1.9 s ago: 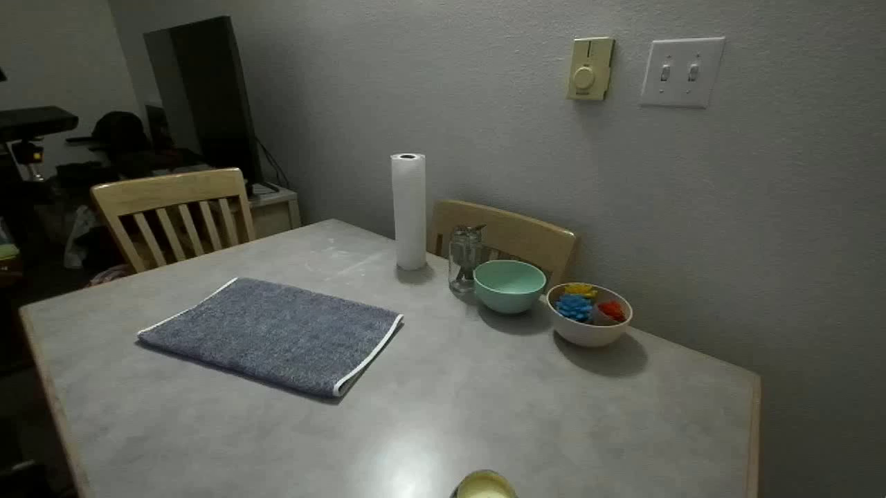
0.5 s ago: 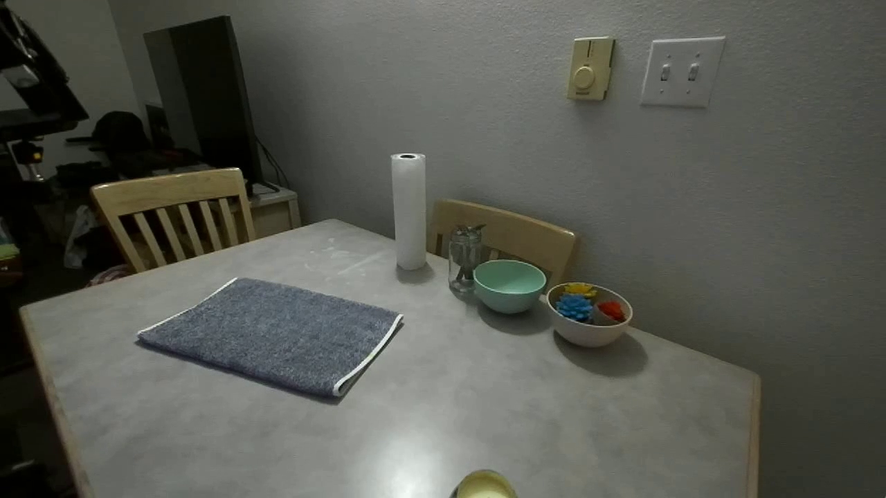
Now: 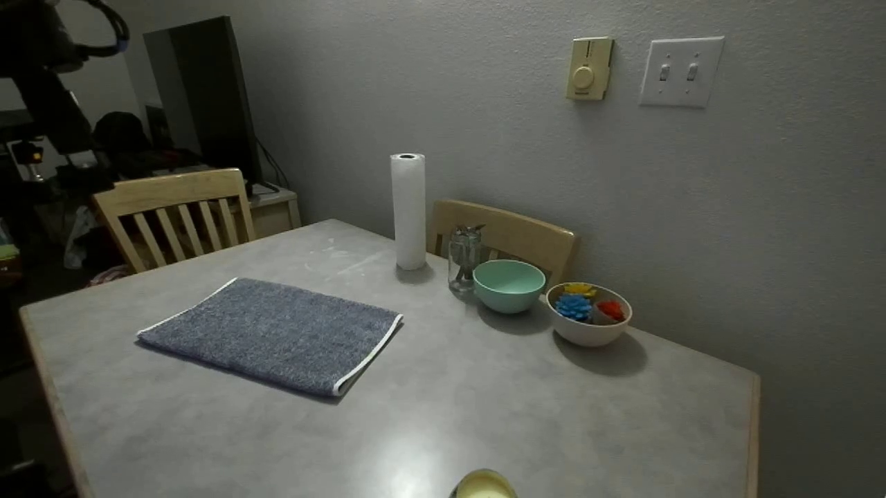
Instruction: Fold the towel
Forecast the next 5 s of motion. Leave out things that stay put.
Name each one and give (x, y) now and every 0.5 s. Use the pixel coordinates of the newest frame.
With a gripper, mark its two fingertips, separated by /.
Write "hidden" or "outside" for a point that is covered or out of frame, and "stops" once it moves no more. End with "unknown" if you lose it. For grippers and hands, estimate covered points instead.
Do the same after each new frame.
gripper: (106, 186)/(102, 182) (112, 187)/(99, 185) (143, 225)/(93, 219) (161, 252)/(100, 243) (201, 287)/(142, 267) (251, 319)/(194, 299) (253, 321)/(196, 302) (308, 349)/(255, 329) (309, 347)/(256, 327) (306, 351)/(255, 331) (333, 360)/(287, 343)

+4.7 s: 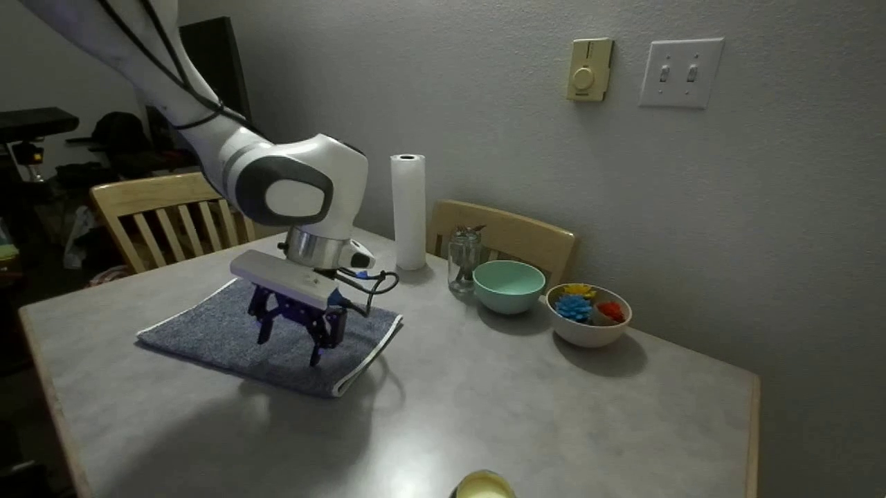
gripper: (314, 362)/(266, 343) (344, 345)/(298, 330) (374, 326)/(325, 319) (391, 333)/(342, 328) (387, 345)/(339, 338) (380, 356)/(333, 346) (378, 361)/(332, 349) (380, 362)/(335, 349) (380, 363)/(357, 356) (371, 362)/(367, 361) (363, 357)/(360, 355)

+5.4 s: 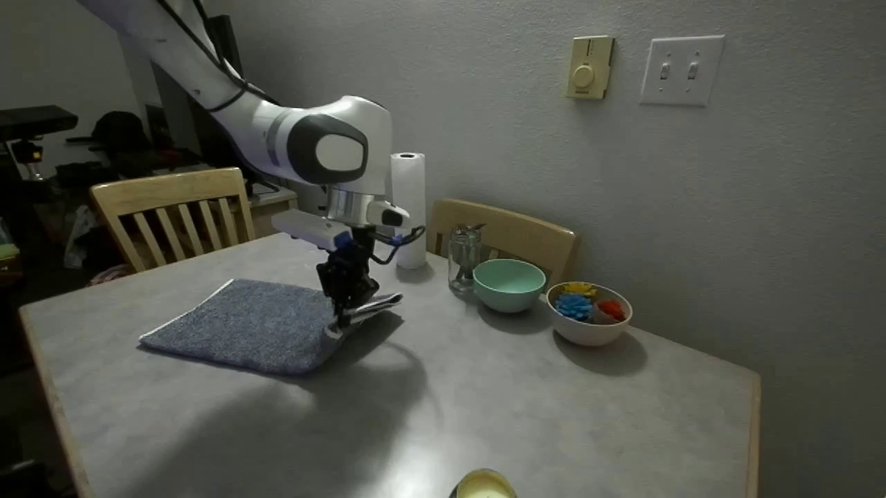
blue-gray towel: (267, 326) (263, 323) (255, 317) (247, 313) (243, 309) (230, 311) (220, 313) (223, 309) (224, 308) (218, 309) (210, 310)
gripper: (344, 327)/(342, 326) (306, 300)/(304, 299) (265, 290)/(262, 290) (253, 276)/(250, 276) (247, 265)/(244, 264) (212, 272)/(208, 271) (201, 272)/(197, 270) (214, 261)/(211, 260) (219, 261)/(216, 260) (203, 257)/(200, 256) (190, 263)/(186, 262)

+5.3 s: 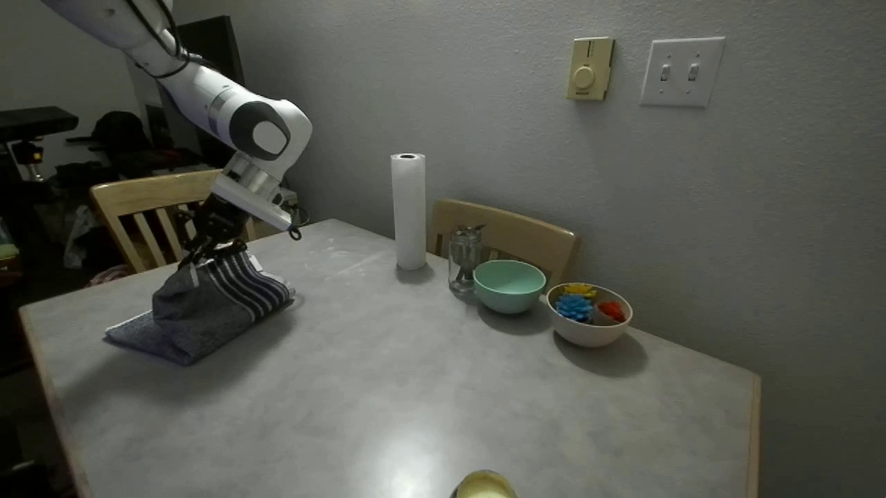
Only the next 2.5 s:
gripper: (188, 272)/(185, 270) (186, 281)/(183, 279) (191, 281)/(177, 274) (208, 280)/(170, 259) (256, 273)/(206, 258) (294, 254)/(243, 251)

